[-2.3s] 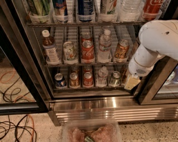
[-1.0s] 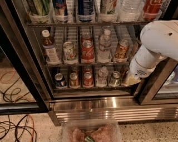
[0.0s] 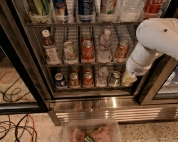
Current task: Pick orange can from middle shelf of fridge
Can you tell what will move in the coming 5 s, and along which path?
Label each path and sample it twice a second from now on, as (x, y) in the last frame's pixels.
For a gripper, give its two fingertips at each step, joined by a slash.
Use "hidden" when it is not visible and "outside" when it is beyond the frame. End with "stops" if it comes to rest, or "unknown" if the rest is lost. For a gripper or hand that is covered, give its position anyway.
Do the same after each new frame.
robot gripper: (123, 80)/(130, 53) (121, 76)/(129, 47) (117, 73)/(125, 43) (116, 72)/(122, 42) (116, 73)/(122, 42) (117, 73)/(123, 43) (120, 73)/(124, 43) (122, 73)/(126, 43) (122, 73)/(127, 43) (123, 72)/(129, 42) (123, 77)/(130, 46)

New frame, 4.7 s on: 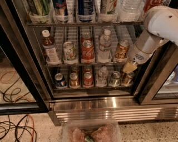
robot gripper: (123, 72)/(130, 42) (124, 79)/(131, 48) (122, 82)/(130, 51) (119, 83)/(127, 51) (113, 82)/(121, 51) (113, 83)/(121, 52) (112, 83)/(123, 52) (112, 81)/(125, 52) (112, 78)/(127, 51) (111, 77)/(127, 51) (110, 76)/(126, 50)

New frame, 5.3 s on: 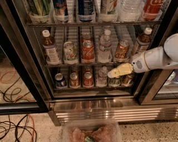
robot gripper: (109, 75)/(126, 49) (107, 73)/(125, 47) (104, 71)/(125, 45) (104, 71)/(125, 45) (105, 70)/(126, 45) (106, 70)/(128, 45) (107, 70)/(128, 45) (106, 69)/(129, 45) (108, 67)/(128, 47) (110, 64)/(126, 48) (112, 62)/(125, 49)

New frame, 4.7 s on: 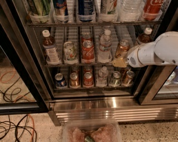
robot gripper: (111, 62)/(126, 49) (110, 64)/(127, 48) (107, 68)/(129, 46) (106, 69)/(130, 45) (106, 68)/(130, 45) (107, 67)/(131, 45) (106, 66)/(131, 45) (104, 66)/(131, 43) stops

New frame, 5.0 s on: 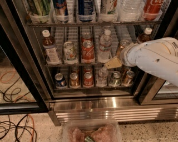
orange can: (122, 50) (122, 50) (121, 50) (120, 50) (120, 50) stops
robot gripper: (104, 66)/(131, 43) (103, 66)/(131, 42) (102, 65)/(129, 41) (103, 63)/(129, 41) (105, 61)/(128, 41) (110, 56)/(127, 41) (113, 52)/(125, 42) stops

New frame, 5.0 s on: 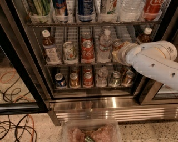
robot gripper: (112, 53)/(125, 42) (108, 57)/(125, 43) (109, 55)/(124, 43) (111, 53)/(123, 43) (106, 59)/(126, 42) (101, 64)/(129, 40) (102, 64)/(130, 40) (103, 63)/(130, 39) (100, 62)/(127, 38) (97, 61)/(123, 37) (98, 60)/(121, 38)

